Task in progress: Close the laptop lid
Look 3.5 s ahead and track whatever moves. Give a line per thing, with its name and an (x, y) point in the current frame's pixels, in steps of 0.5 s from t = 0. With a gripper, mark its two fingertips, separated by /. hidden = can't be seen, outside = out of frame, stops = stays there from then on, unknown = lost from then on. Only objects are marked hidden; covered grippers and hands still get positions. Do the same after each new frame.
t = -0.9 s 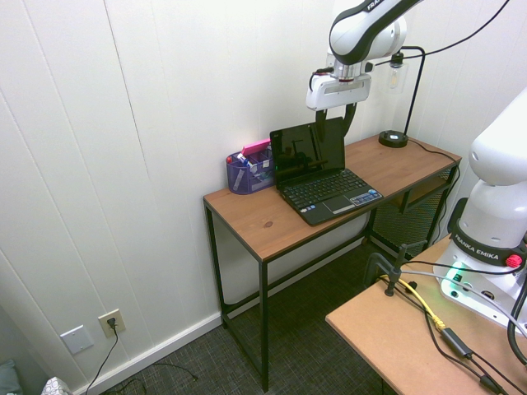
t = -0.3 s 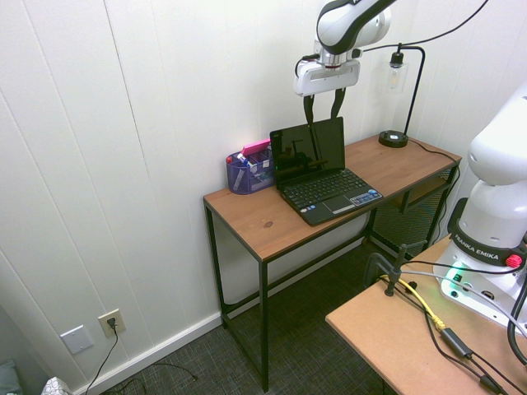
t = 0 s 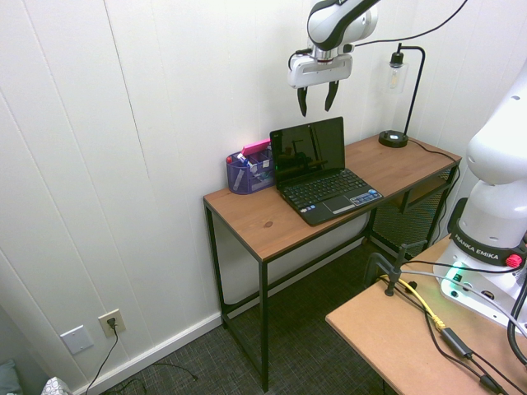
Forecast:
black laptop lid: (309, 151) (309, 151) (309, 151) (309, 151) (309, 151) (310, 151) (318, 156) (331, 179)
robot gripper: (304, 116)/(327, 111) (297, 123)/(319, 118) (294, 129)/(314, 125) (295, 131)/(308, 128) (300, 134)/(309, 133) (306, 139)/(311, 138) (321, 146)/(325, 146) (340, 175)/(344, 174)

